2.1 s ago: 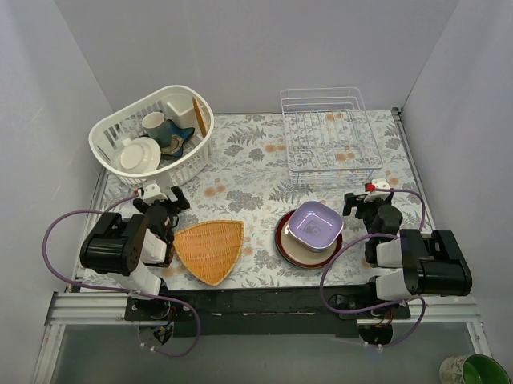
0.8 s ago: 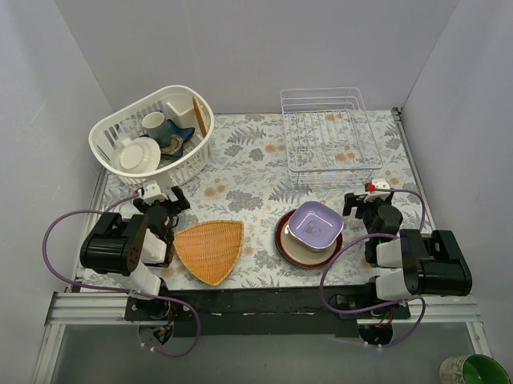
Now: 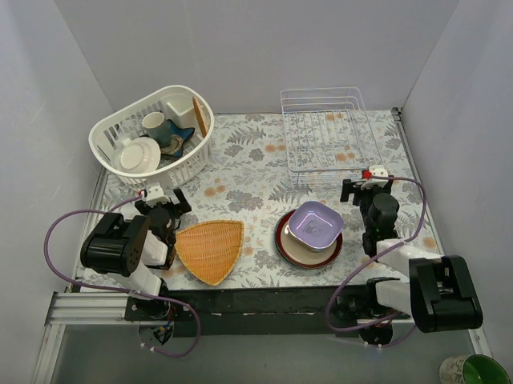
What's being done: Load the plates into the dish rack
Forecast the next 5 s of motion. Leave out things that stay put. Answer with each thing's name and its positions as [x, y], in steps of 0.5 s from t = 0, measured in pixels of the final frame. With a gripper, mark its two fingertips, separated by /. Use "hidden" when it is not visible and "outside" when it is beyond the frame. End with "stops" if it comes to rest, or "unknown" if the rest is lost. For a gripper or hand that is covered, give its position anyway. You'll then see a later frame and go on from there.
robot's left gripper: [155, 199]/[181, 191] [155, 167]/[181, 157] [167, 155]/[193, 146] [162, 158]/[189, 148] [183, 162]/[209, 154] [229, 188]/[255, 187] [254, 208]/[280, 210] [259, 213]/[286, 216] stops
robot's right gripper: [346, 179]/[373, 176] [327, 157]/[354, 152] [317, 159]/[342, 153] [323, 163]/[349, 163] [315, 153]/[340, 154] [321, 179]/[347, 180] [326, 209]/[351, 211] [331, 216]/[348, 218] [337, 221]/[344, 221] stops

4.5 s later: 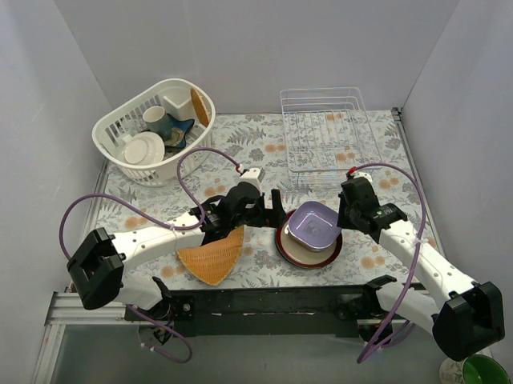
purple square plate: [315, 225] [315, 223] [316, 221] [317, 217] [317, 214] [317, 214] [317, 215] [316, 218] [316, 221] [320, 217] [318, 207]
robot's left gripper: [259, 213]/[286, 216] [259, 213]/[285, 215] [258, 213]/[285, 215] [257, 215]/[284, 217] [265, 214]/[291, 215] [280, 219]/[297, 220] [287, 221]/[295, 222] [289, 219]/[292, 219] [290, 219]/[293, 219] [295, 210]/[297, 210] [295, 202]/[297, 202]
robot's right gripper: [340, 220]/[343, 220] [340, 220]/[340, 220] [343, 217]/[343, 217] [345, 214]/[345, 214] [344, 212]/[344, 212] [343, 211]/[343, 211] [342, 213]/[342, 213] [342, 216]/[342, 216] [337, 214]/[345, 216] [336, 206]/[347, 208] [329, 200]/[341, 200]

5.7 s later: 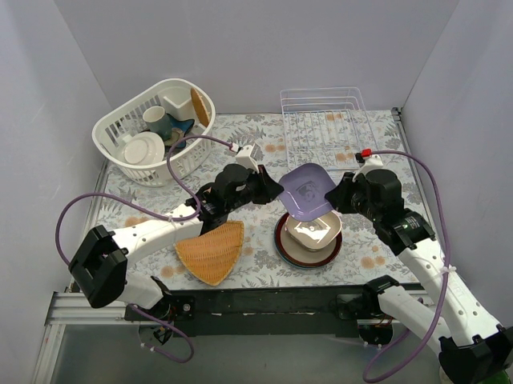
purple square plate: [307, 192] [312, 168] [317, 143] [320, 139] [325, 141] [329, 139] [332, 139] [330, 139] [329, 141] [335, 137] [344, 132]
robot's left gripper: [281, 187]/[282, 187] [268, 185]/[292, 185] [257, 174]/[282, 174] [249, 177]/[275, 176] [250, 179]/[277, 179] [246, 180]/[275, 179] [245, 180]/[274, 180] [241, 179]/[269, 179] [236, 182]/[264, 181] [231, 186]/[259, 184] [230, 188]/[258, 186]
robot's right gripper: [327, 194]/[328, 194] [328, 193]/[330, 193] [343, 148]/[345, 148] [343, 143]/[346, 143] [351, 145]/[353, 145] [357, 140]/[360, 140] [358, 142]/[361, 142] [352, 143]/[354, 143] [353, 143]/[355, 143] [359, 140]/[361, 140] [371, 139]/[372, 139]

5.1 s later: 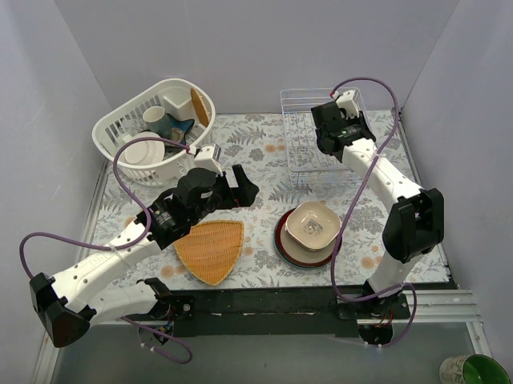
purple square plate: [346, 130] [356, 129] [365, 128] [360, 131] [355, 134] [354, 135] [352, 136] [350, 138] [349, 140] [347, 144] [346, 145]
robot's left gripper: [229, 189]/[257, 187] [228, 188]/[256, 186] [226, 188]/[254, 186] [225, 188]/[253, 185] [222, 187]/[250, 185] [220, 188]/[248, 185] [218, 188]/[246, 186] [216, 189]/[244, 186] [209, 192]/[237, 188] stops
robot's right gripper: [372, 139]/[374, 138] [378, 129]/[380, 129] [376, 124]/[377, 124] [367, 128]/[368, 128] [364, 133]/[366, 132] [362, 132]/[363, 131] [360, 132]/[361, 131] [359, 133]/[360, 133] [355, 137]/[356, 136] [353, 139]/[353, 138] [349, 143]/[352, 140]

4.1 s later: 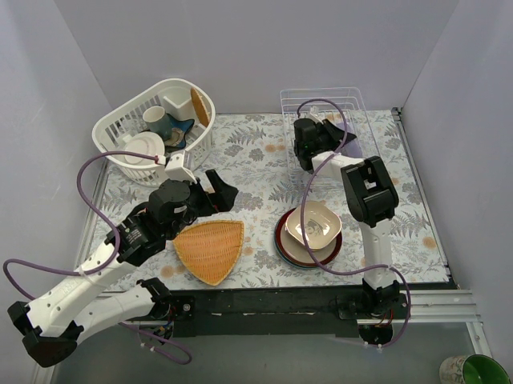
purple square plate: [348, 142] [347, 144] [346, 145] [348, 143] [352, 138] [364, 131] [357, 115] [334, 97] [316, 123] [303, 129] [274, 161]
robot's right gripper: [353, 138]/[354, 137] [353, 139]/[353, 138] [349, 144]/[352, 141] [350, 143]/[353, 141] [358, 131]/[360, 129] [366, 127]/[368, 125] [367, 113]/[370, 112] [346, 94]/[350, 94] [334, 123]/[338, 122] [324, 129]/[328, 128] [293, 157]/[296, 156]

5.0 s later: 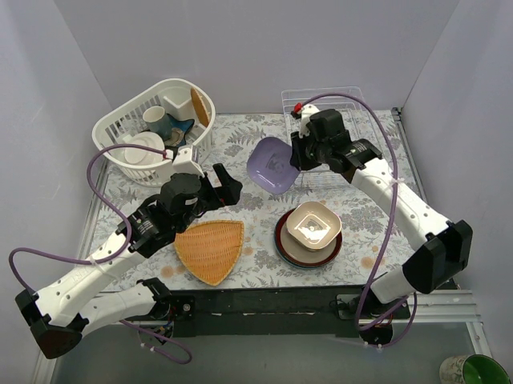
purple square plate: [273, 165] [261, 176] [249, 187] [247, 190] [245, 193] [243, 195] stops
robot's left gripper: [211, 188]/[240, 183] [208, 187]/[237, 181] [206, 189]/[235, 183] [204, 190]/[233, 183] [205, 190]/[233, 182] [205, 190]/[233, 183] [205, 190]/[233, 183] [204, 190]/[232, 183] [203, 190]/[231, 183] [204, 191]/[232, 183] [221, 191]/[249, 186]
robot's right gripper: [291, 161]/[295, 159] [275, 180]/[278, 179] [262, 185]/[265, 185] [257, 187]/[260, 186] [257, 192]/[259, 191] [257, 193]/[259, 192] [257, 192]/[259, 192] [257, 195]/[259, 194] [253, 191]/[262, 188] [255, 172]/[265, 169] [298, 165]/[313, 162]

